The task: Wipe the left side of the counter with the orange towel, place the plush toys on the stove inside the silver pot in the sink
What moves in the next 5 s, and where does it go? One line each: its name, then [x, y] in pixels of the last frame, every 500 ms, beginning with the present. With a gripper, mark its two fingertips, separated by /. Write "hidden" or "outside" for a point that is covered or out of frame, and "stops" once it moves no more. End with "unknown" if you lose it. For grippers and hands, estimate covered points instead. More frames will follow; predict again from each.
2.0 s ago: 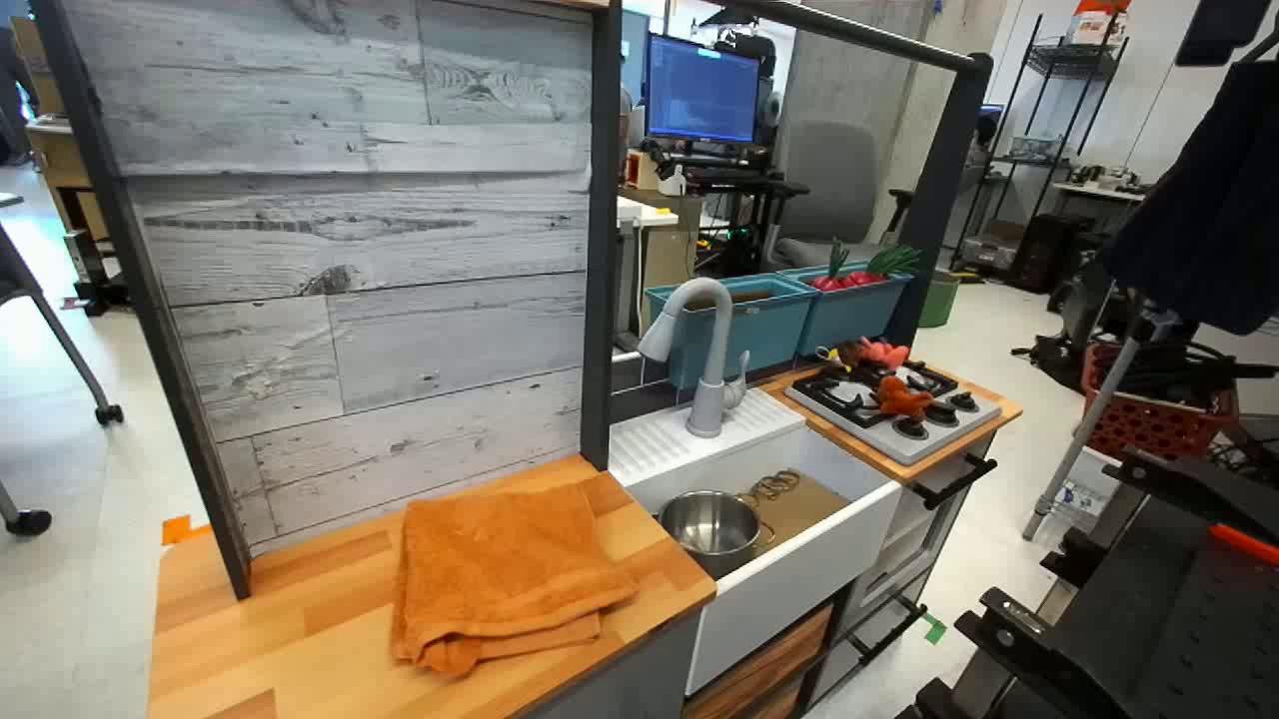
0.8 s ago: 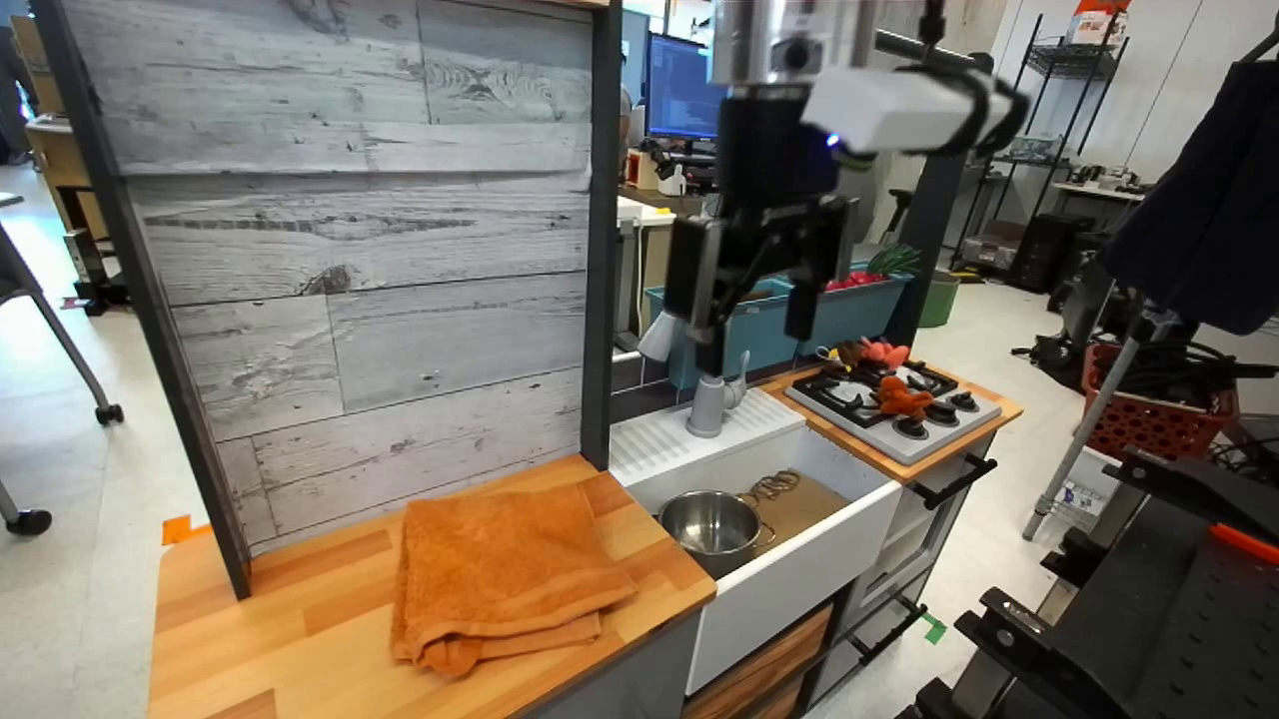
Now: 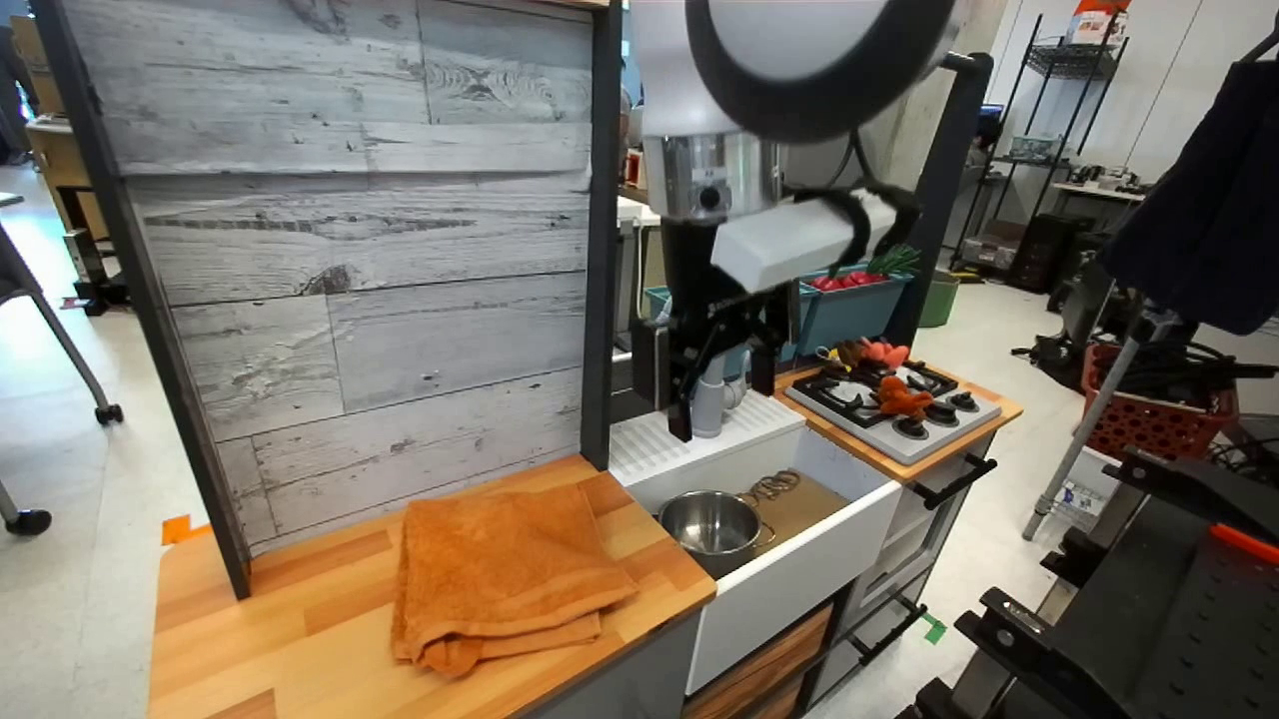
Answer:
orange towel: [504, 573] [494, 573] [449, 573] [430, 573] [430, 573] [430, 573] [425, 577] [461, 558] [442, 589] [342, 655] [525, 582]
gripper: [759, 390]/[685, 431] [685, 535]/[608, 581] [609, 535]/[520, 574] [573, 462]/[472, 491] [548, 491]/[451, 521] [543, 495]/[446, 525] [513, 559]/[414, 594] [544, 563]/[453, 594] [535, 575]/[441, 612] [458, 672]/outside [607, 581]/[517, 622]

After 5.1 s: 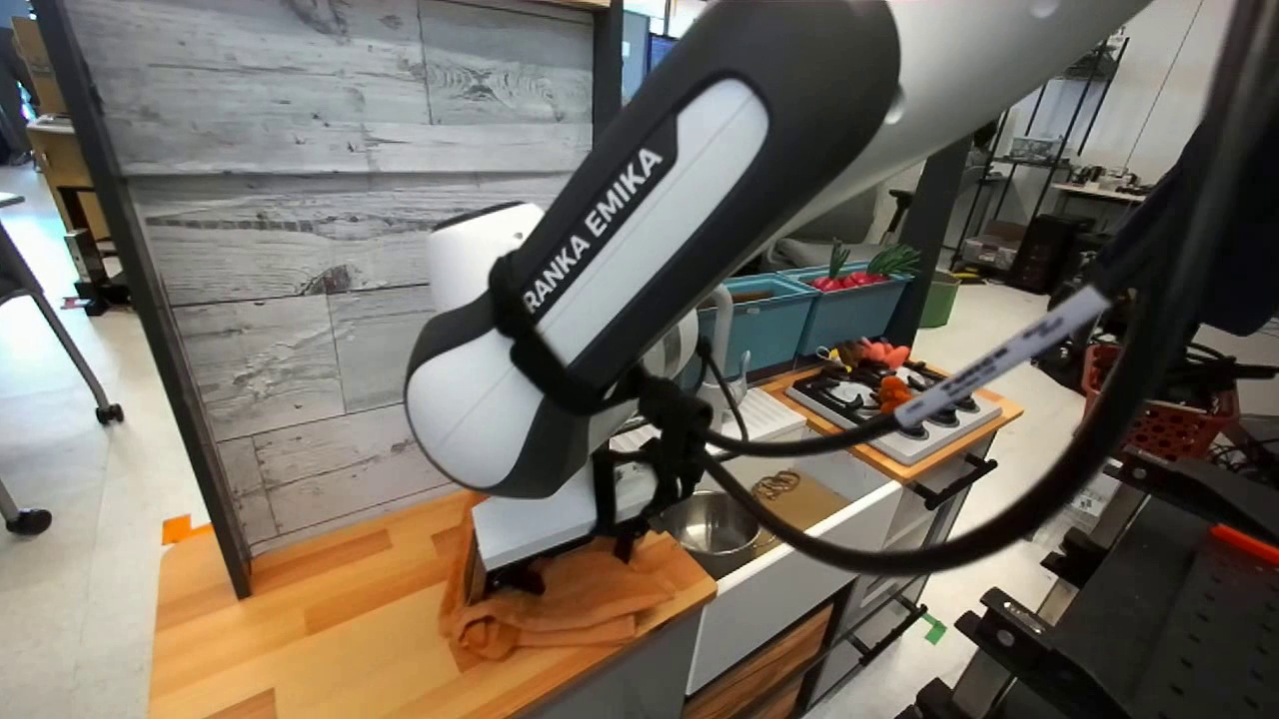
orange towel: [552, 571] [560, 623] [572, 655] [607, 614] hidden hidden [538, 507] hidden [437, 584] [484, 547] [350, 656]
gripper: [624, 573]/[537, 612] [635, 605]/[545, 661] [650, 624]/[560, 688] [687, 594]/[603, 649] [542, 628]/[443, 701] [547, 551]/[460, 596] [584, 523]/[506, 558] [426, 655]/outside [531, 564]/[439, 601] [567, 531]/[486, 567] [441, 644]/[325, 717]

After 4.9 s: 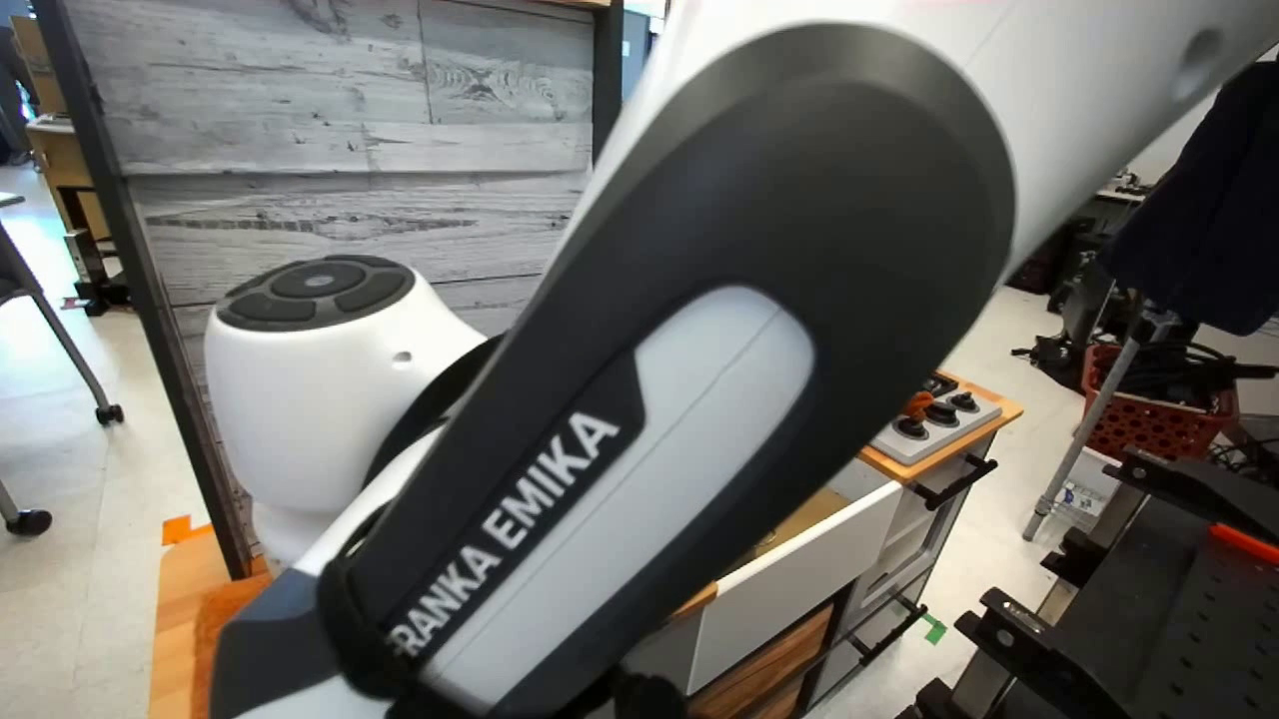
orange towel: [330, 669] [480, 570] [481, 598] [490, 610] [553, 567] [583, 550] [478, 632] [581, 511] [592, 511] [599, 509] [578, 523]
gripper: [446, 638]/[331, 709] [546, 575]/[454, 617] [590, 552]/[507, 587] [463, 704]/outside [612, 583]/[523, 627] [660, 546]/[581, 584] [554, 607]/[456, 661] [648, 520]/[570, 542] [652, 516]/[579, 551] [661, 516]/[587, 549] [670, 524]/[594, 553]

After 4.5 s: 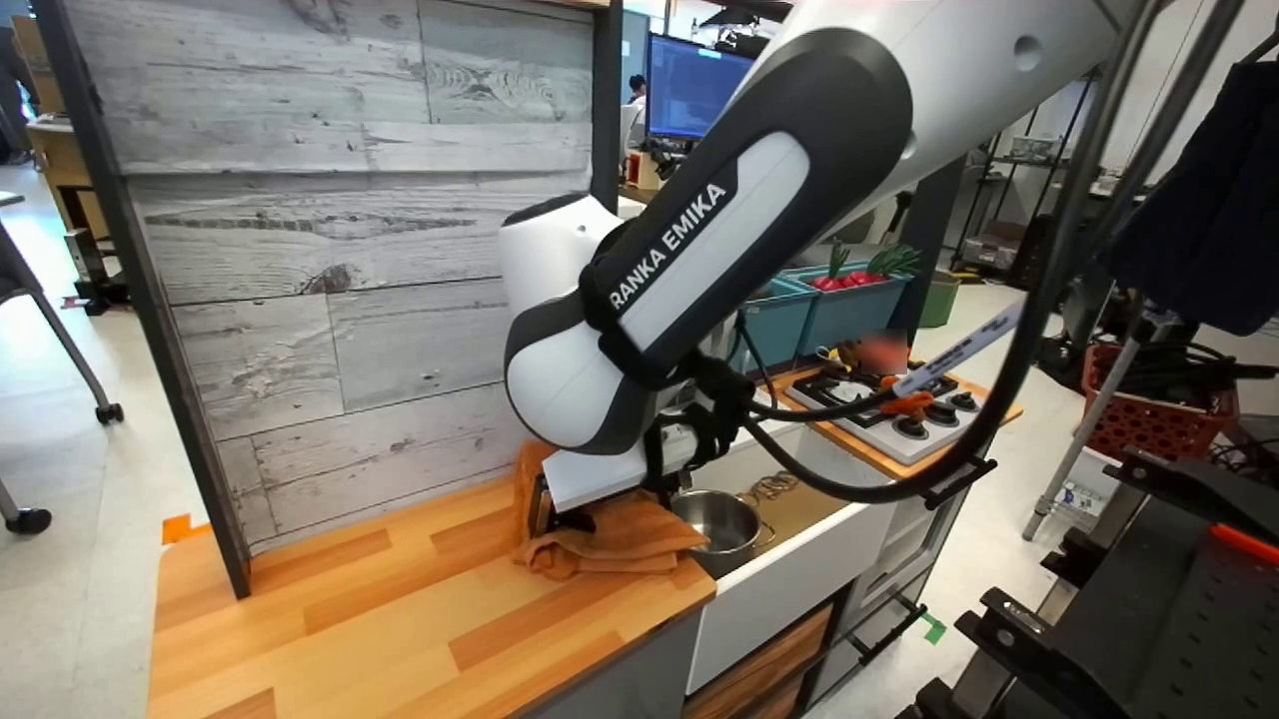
orange towel: [600, 509] [576, 524] [552, 539] [532, 552] [525, 554] [519, 556] stops
gripper: [664, 516]/[589, 547] [667, 526]/[591, 556] [662, 523]/[590, 566] [576, 525]/[496, 558] [468, 469]/[337, 497] [521, 421]/[387, 450] [662, 425]/[562, 465] [796, 356]/[704, 380] [803, 355]/[716, 375] [923, 303]/[847, 293] [950, 321]/[879, 303]

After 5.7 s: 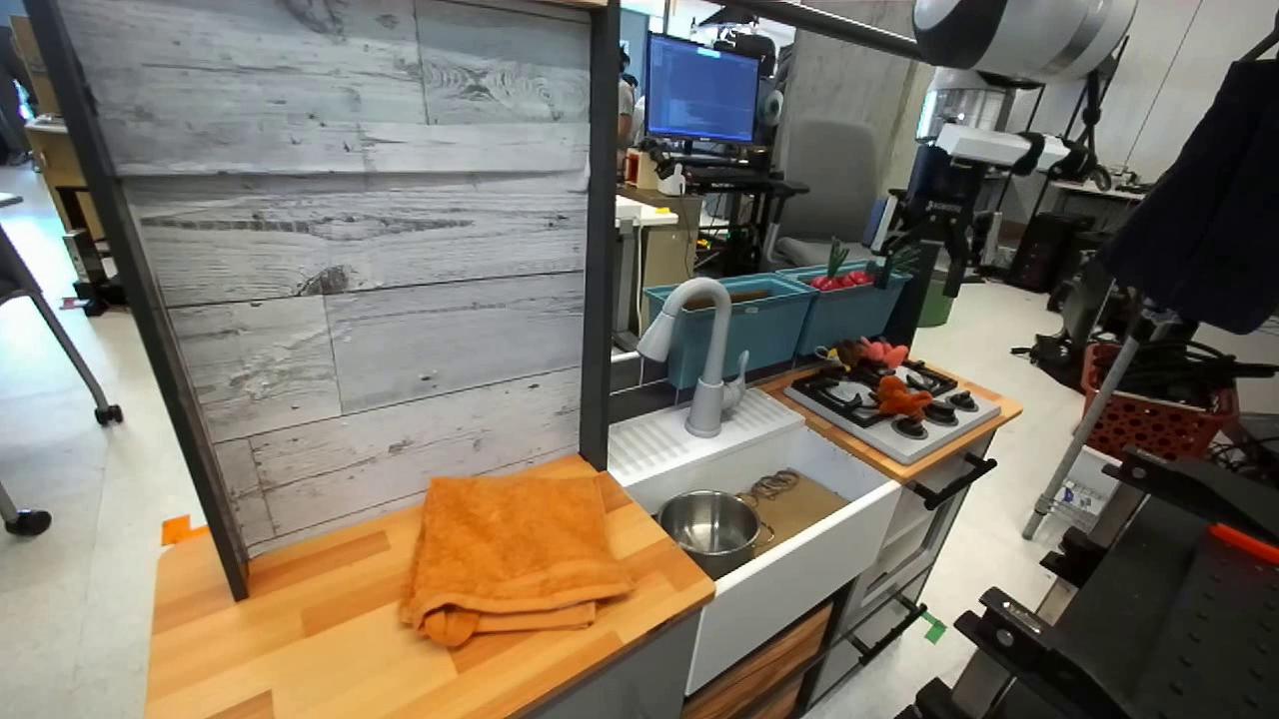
orange-brown plush toy: [901, 397] [901, 397] [901, 397] [901, 397] [901, 397] [901, 397] [901, 396] [906, 391] [899, 387] [809, 411] [755, 468]
gripper: [949, 297]/[884, 290] [939, 283]/[880, 282] [923, 301]/[879, 310] [910, 331]/[869, 335] [933, 395]/[888, 407] [915, 420]/[891, 428] [902, 417]/[898, 419] [916, 413]/[912, 415] [915, 407]/[913, 410] [806, 453]/[804, 456] [711, 487]/[708, 491]

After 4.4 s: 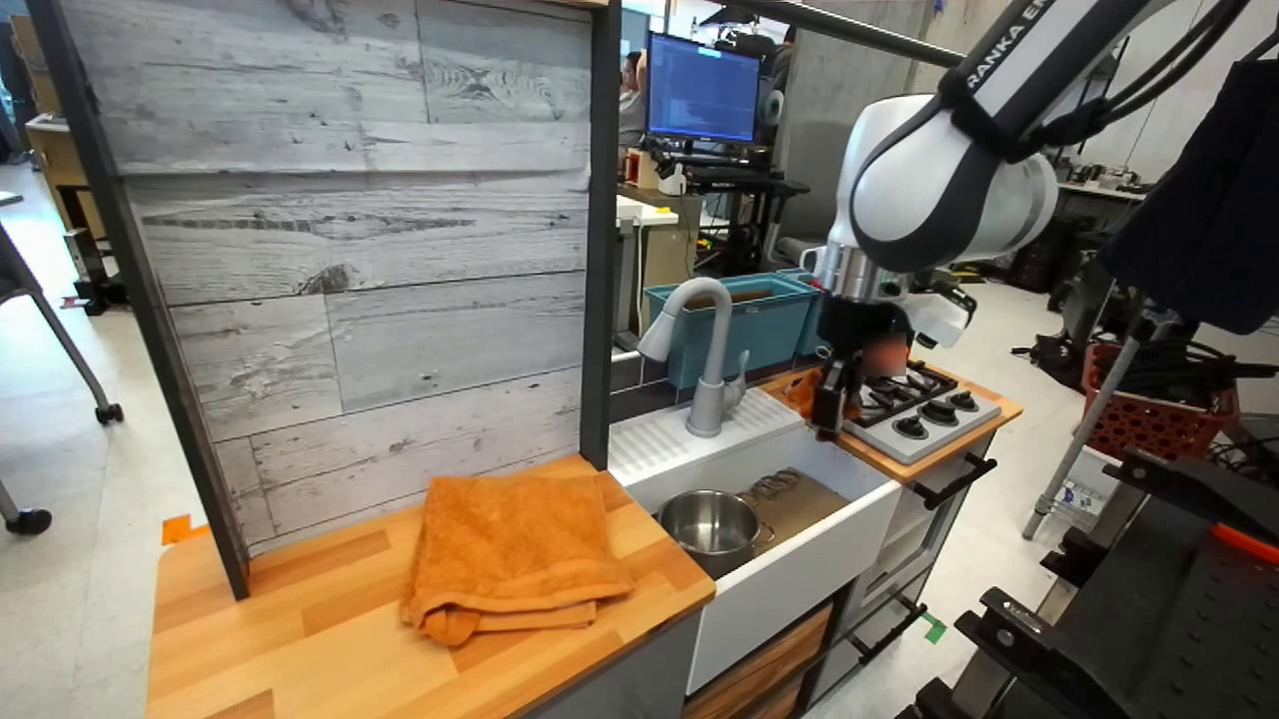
orange-brown plush toy: [819, 399] [766, 457] [713, 514] [700, 534] stops
gripper: [829, 440]/[827, 443] [722, 484]/[720, 487] [735, 491]/[723, 508] [841, 427]/[821, 462] [916, 387]/[896, 424] [915, 329]/[891, 362] [977, 259]/[940, 275] [962, 272]/[924, 288] [933, 306]/[893, 322] [904, 314]/[863, 326] [895, 323]/[852, 336]

